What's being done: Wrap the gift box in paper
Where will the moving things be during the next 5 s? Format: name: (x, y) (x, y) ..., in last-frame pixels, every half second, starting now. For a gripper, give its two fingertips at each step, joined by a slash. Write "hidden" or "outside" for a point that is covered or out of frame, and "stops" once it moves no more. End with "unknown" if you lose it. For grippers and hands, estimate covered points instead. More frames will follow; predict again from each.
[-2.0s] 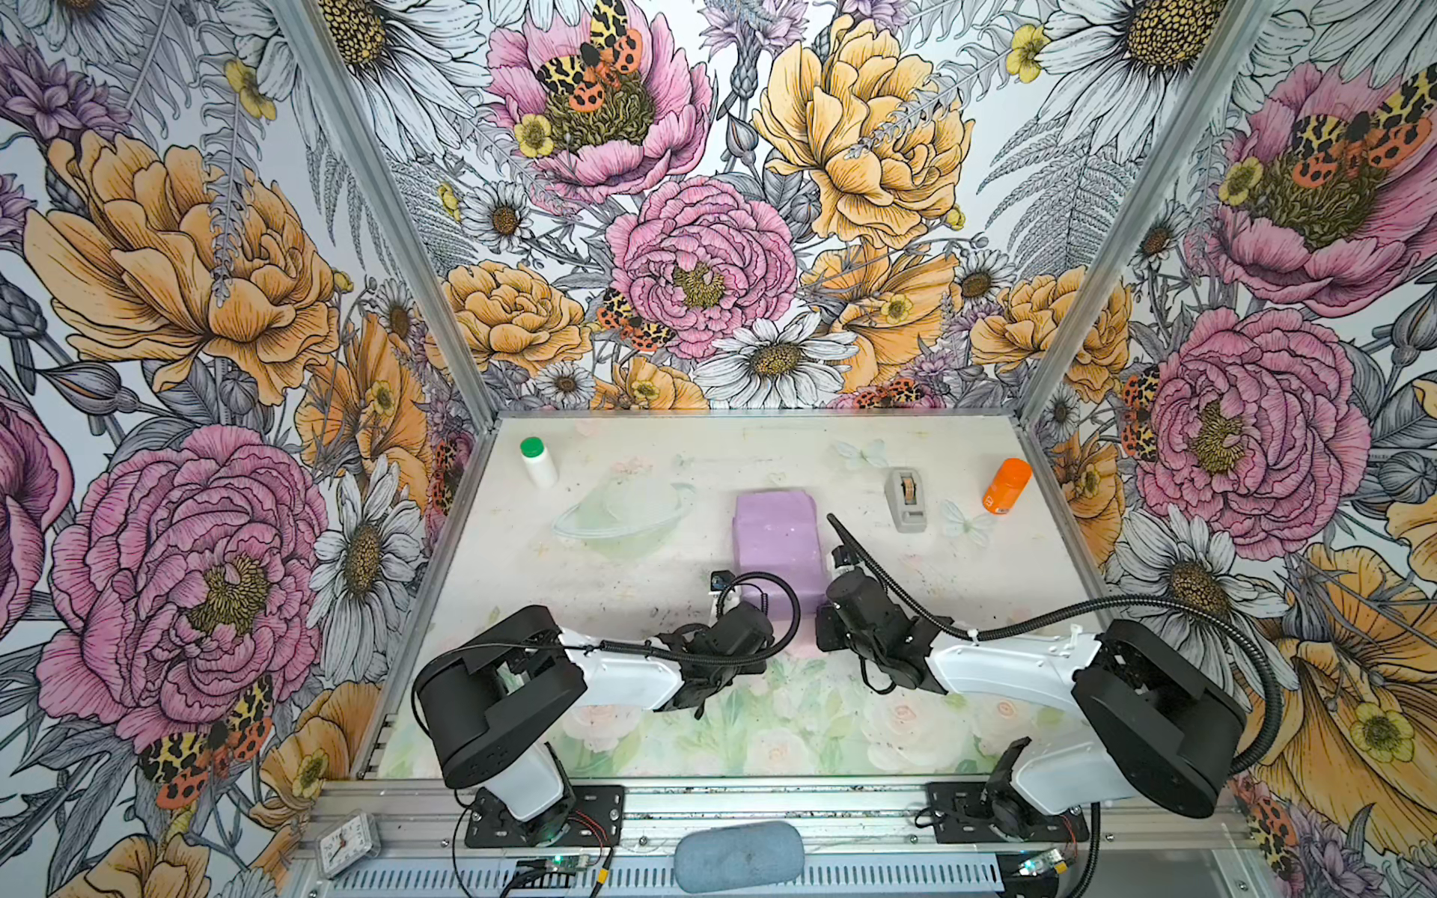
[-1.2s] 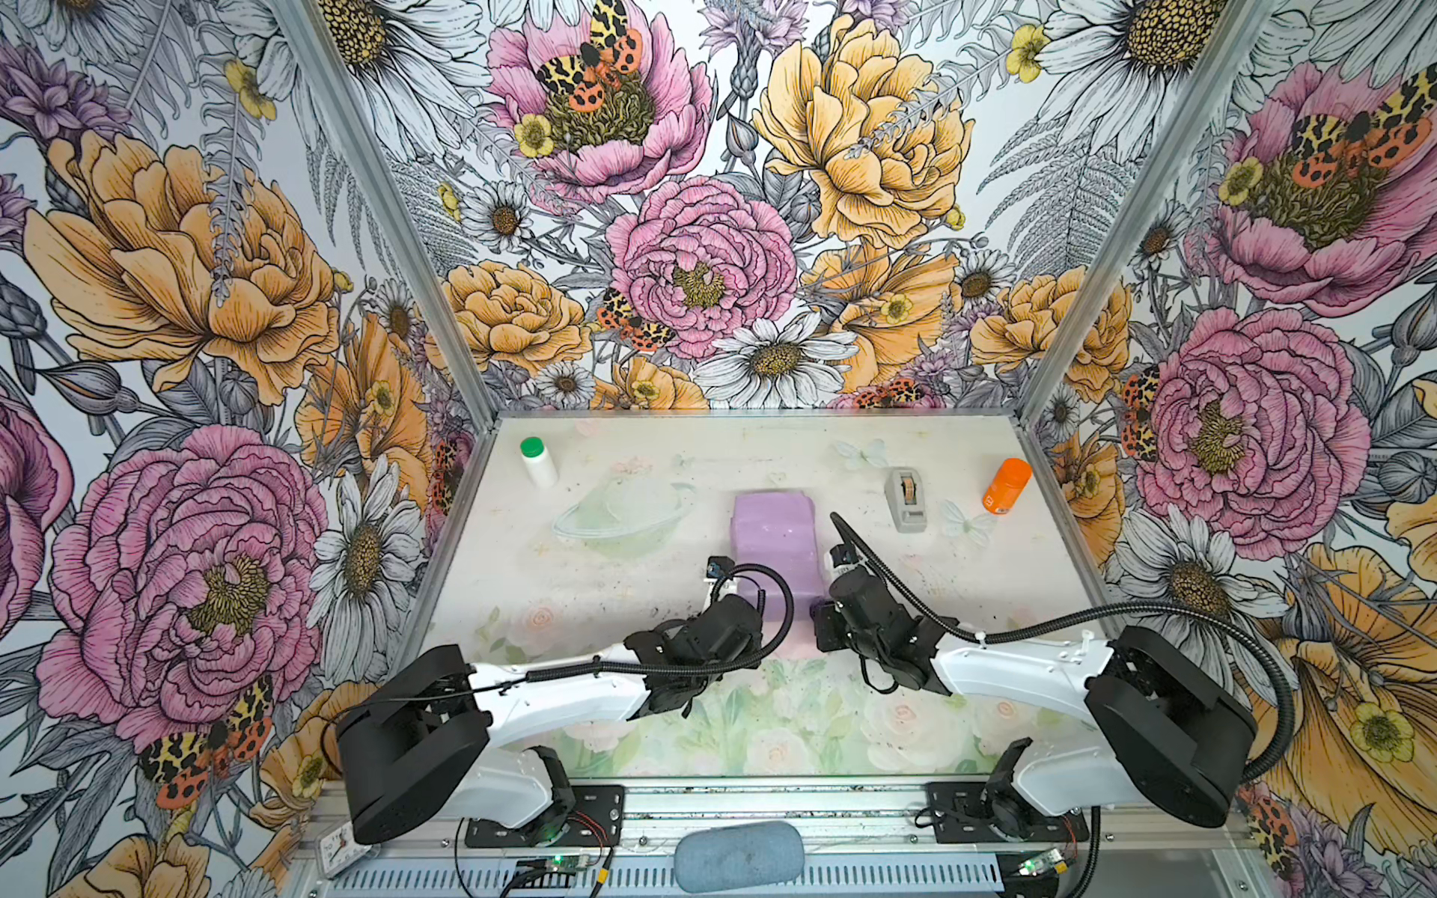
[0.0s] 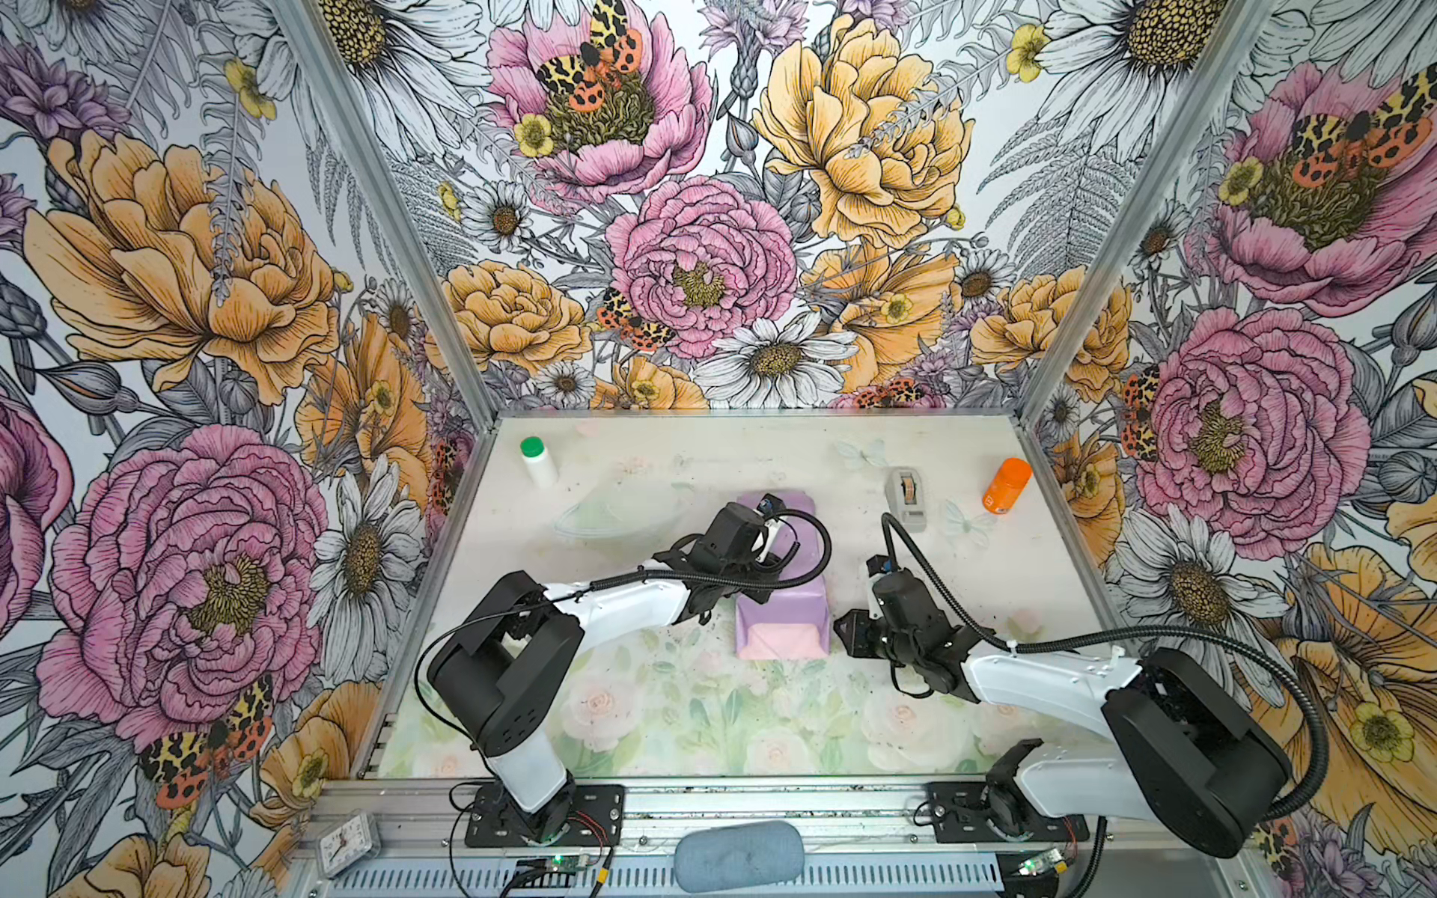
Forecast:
robot's right gripper: (835, 626)/(846, 627) (814, 620)/(823, 620) (801, 623)/(809, 623) (793, 618)/(803, 617) (792, 618)/(805, 617) (804, 620)/(817, 619) (784, 632)/(795, 631) (792, 648)/(805, 646) (802, 625)/(808, 624) (786, 614)/(793, 614) (784, 620)/(793, 619)

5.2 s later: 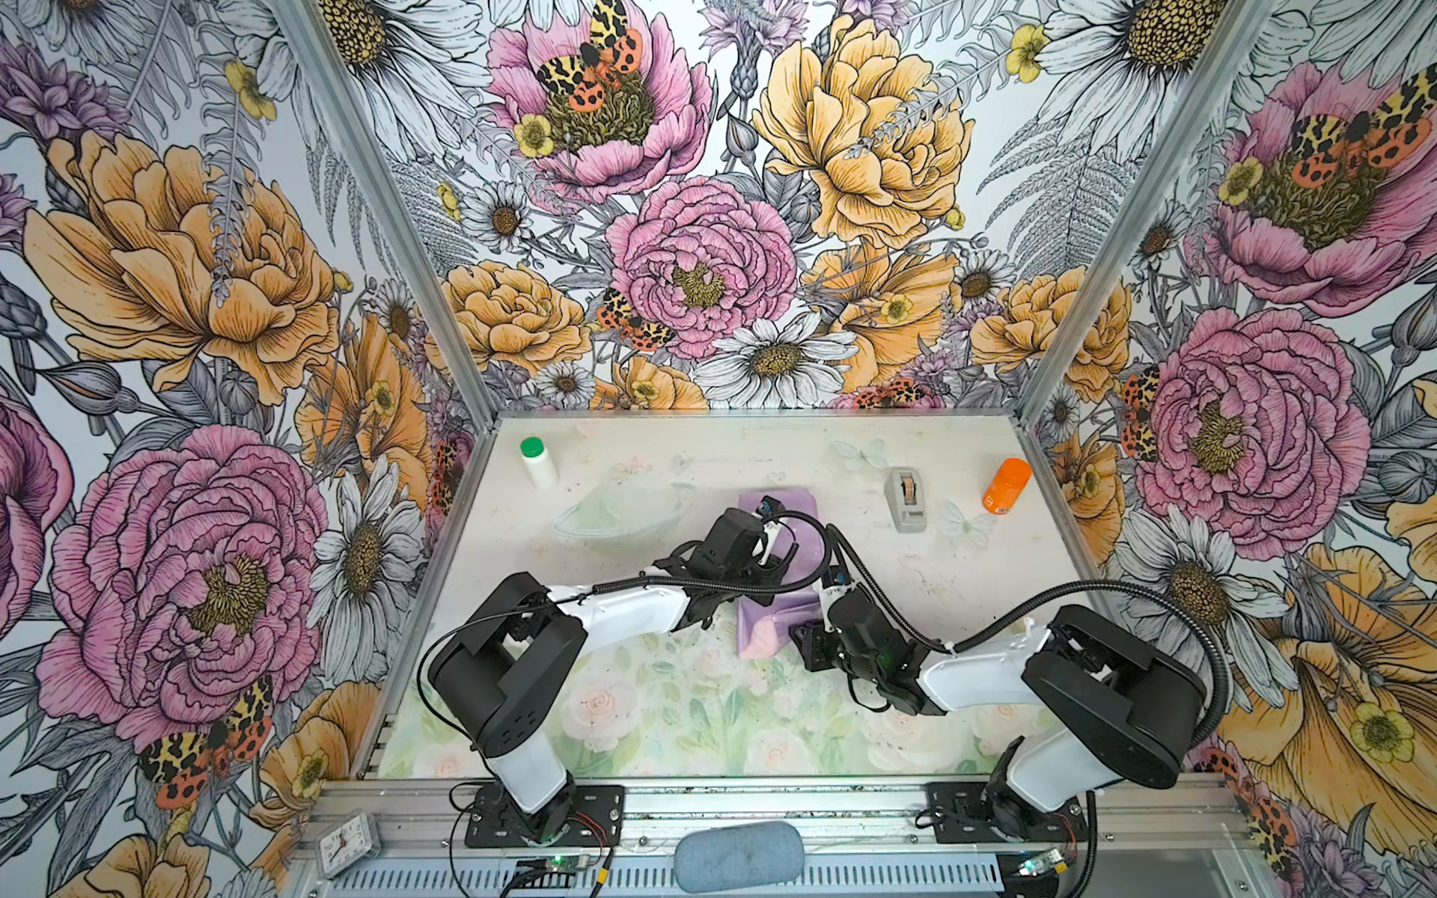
robot's left gripper: (771, 560)/(787, 569) (774, 552)/(805, 573) (720, 559)/(757, 573) (703, 632)/(733, 636) (728, 631)/(753, 633) (738, 626)/(756, 628) (746, 626)/(748, 626) (730, 621)/(753, 622) (702, 631)/(705, 631) (739, 637)/(740, 637) (762, 623)/(763, 624)
robot's right gripper: (790, 631)/(802, 630) (841, 594)/(860, 595) (822, 571)/(847, 573) (806, 574)/(830, 574) stops

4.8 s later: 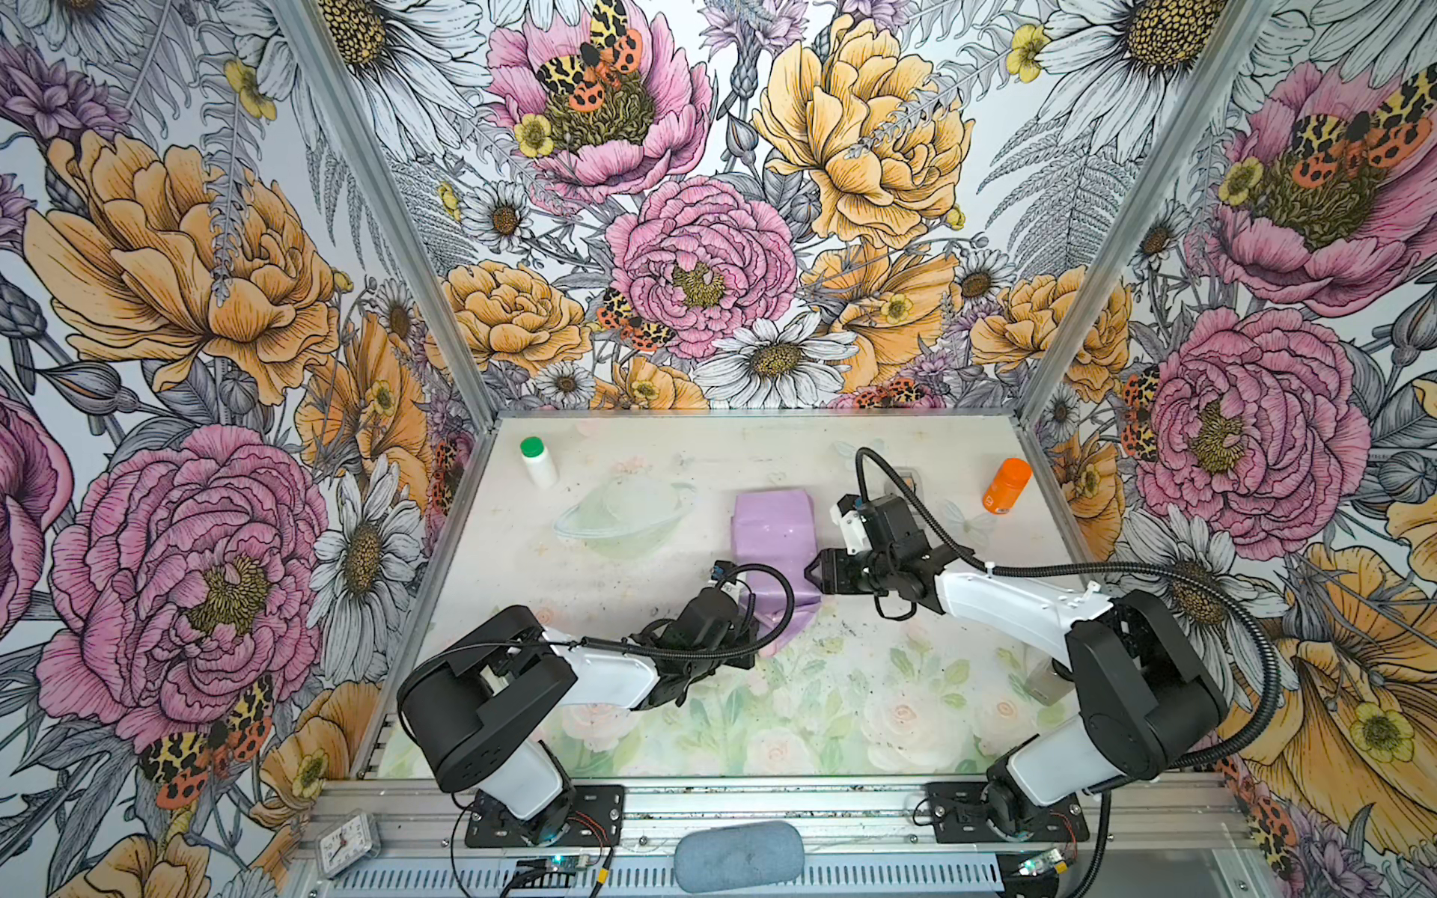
robot's right gripper: (806, 574)/(831, 574) (806, 577)/(831, 577) (808, 581)/(834, 580) (827, 588)/(845, 588) (808, 632)/(816, 633) (804, 611)/(823, 616) (810, 570)/(835, 574) (806, 568)/(824, 570) stops

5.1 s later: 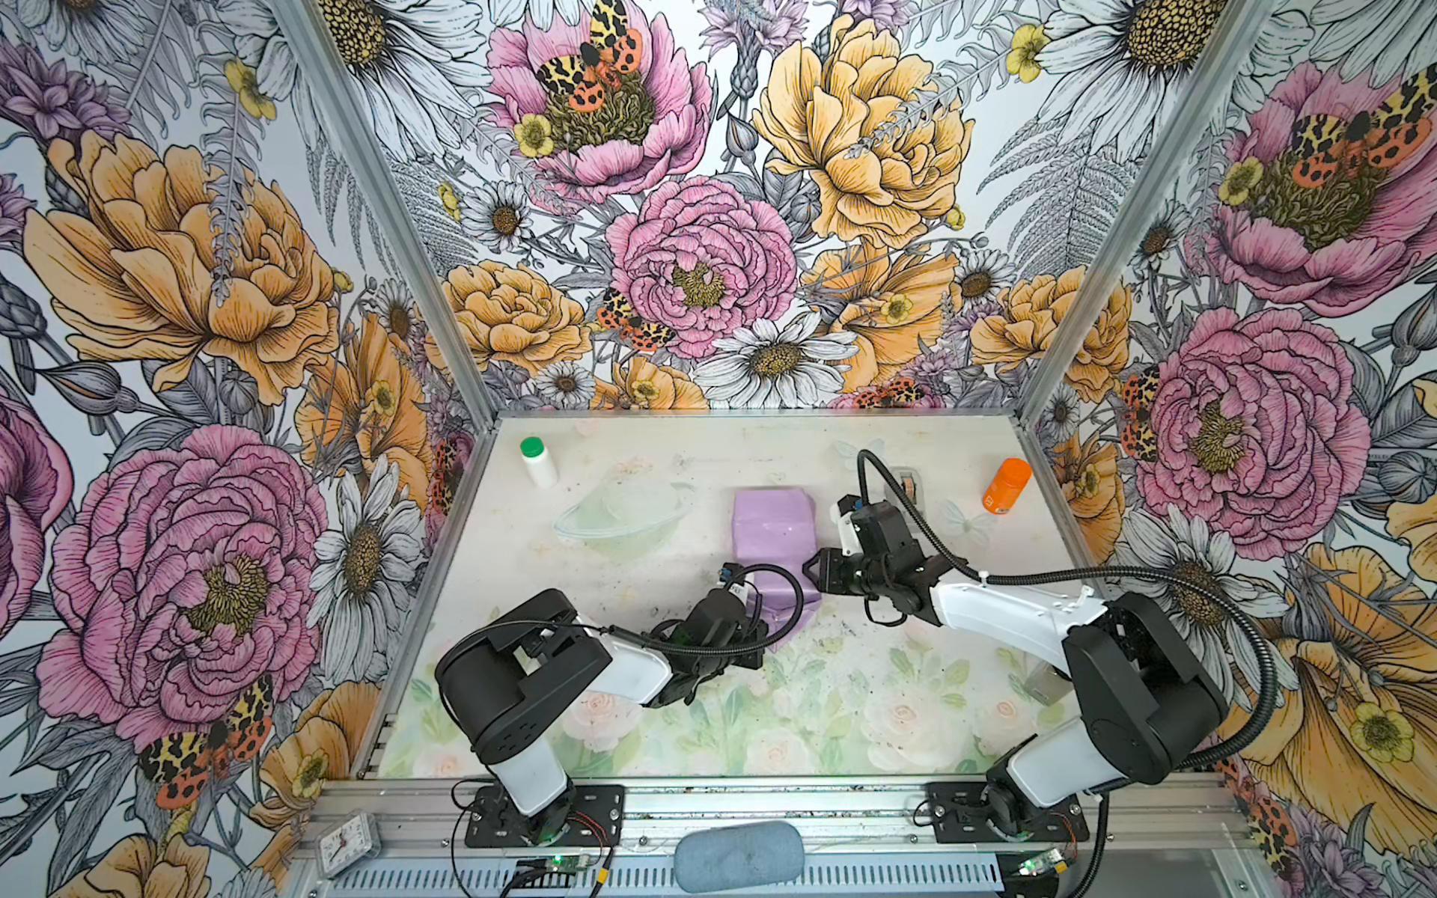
robot's left gripper: (765, 630)/(768, 630) (778, 646)/(780, 647) (754, 631)/(780, 638) (707, 583)/(739, 580) (736, 594)/(763, 592) (700, 574)/(730, 575) (690, 596)/(719, 596) (689, 593)/(718, 593) (689, 594)/(718, 594) (693, 600)/(722, 604) (734, 625)/(755, 648)
robot's right gripper: (806, 568)/(823, 570) (806, 568)/(823, 570) (808, 572)/(831, 574) (808, 557)/(831, 560) (791, 563)/(811, 564) (832, 557)/(849, 558) (813, 630)/(823, 632) (793, 633)/(801, 634) (782, 620)/(790, 620) stops

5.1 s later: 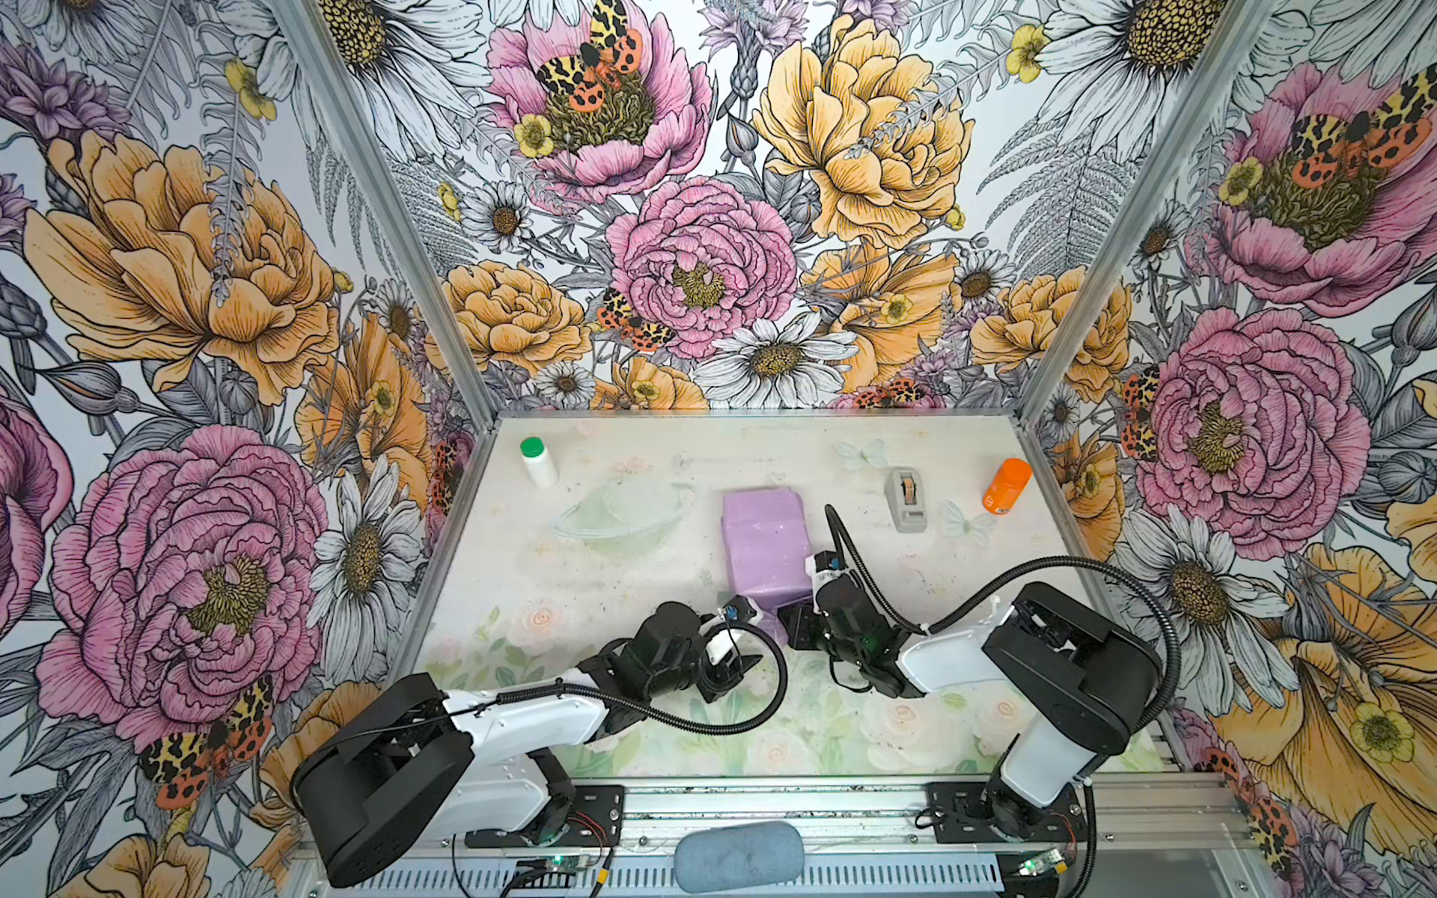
robot's left gripper: (741, 630)/(759, 657) (759, 646)/(768, 674) (736, 610)/(759, 630) (728, 599)/(756, 616) (749, 598)/(774, 617) (759, 612)/(781, 636) (767, 630)/(783, 656) (806, 635)/(818, 666) (768, 624)/(768, 657) (769, 635)/(763, 662) (776, 629)/(771, 650)

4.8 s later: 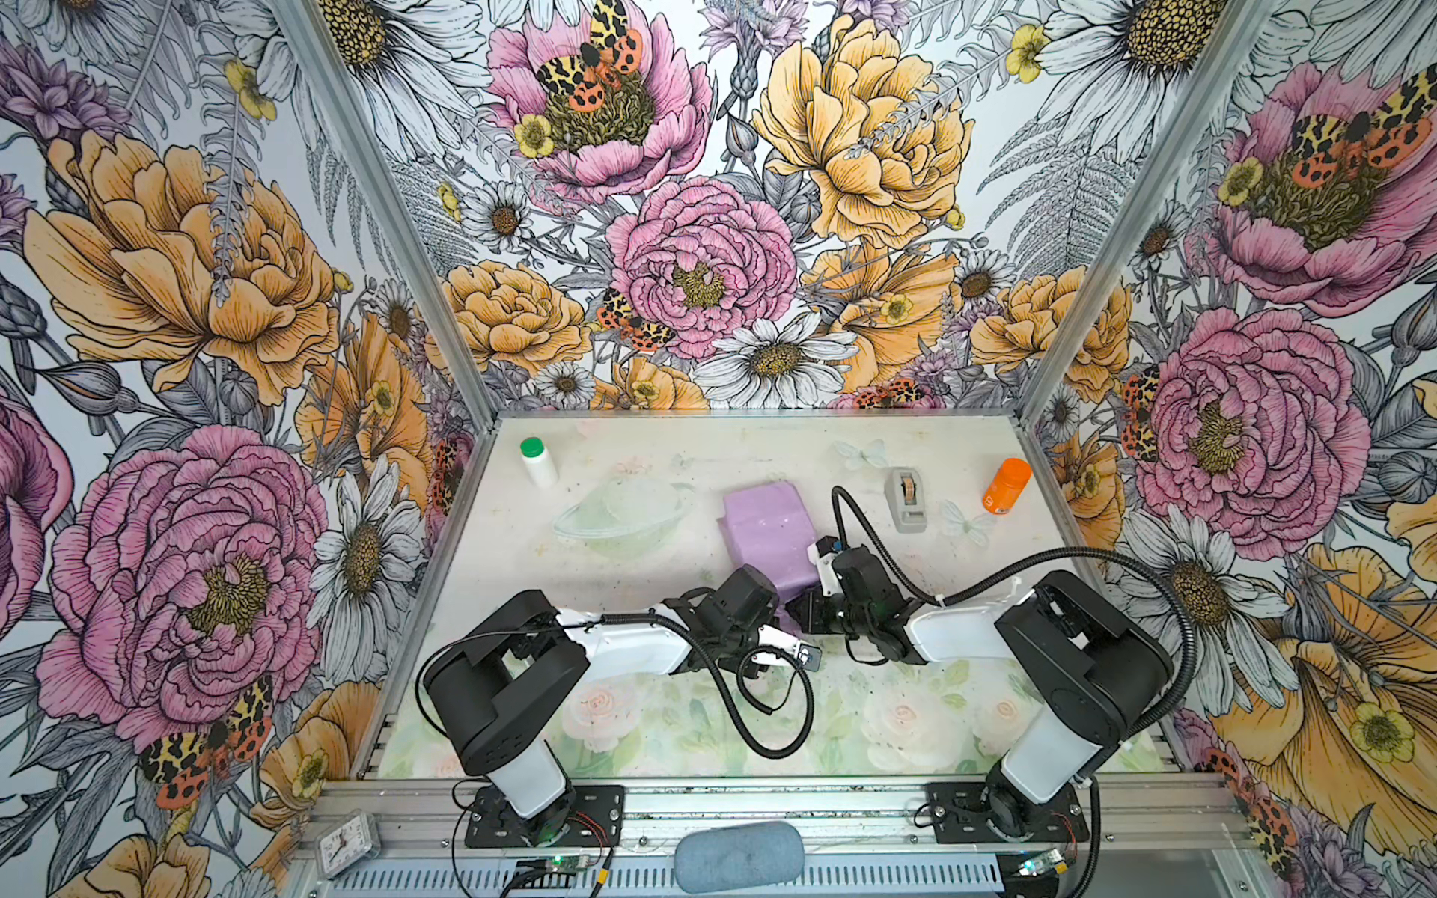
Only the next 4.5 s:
robot's left gripper: (777, 629)/(771, 651) (781, 618)/(777, 637) (783, 617)/(779, 635) (781, 617)/(776, 637) (785, 622)/(784, 629) (794, 627)/(794, 628) (780, 625)/(780, 626) stops
robot's right gripper: (786, 609)/(792, 609) (786, 609)/(792, 609) (786, 609)/(792, 609) (786, 608)/(791, 609) (786, 608)/(792, 608) (790, 605)/(803, 606) (818, 599)/(835, 604) (816, 624)/(832, 637) (806, 621)/(818, 635) (804, 620)/(812, 634)

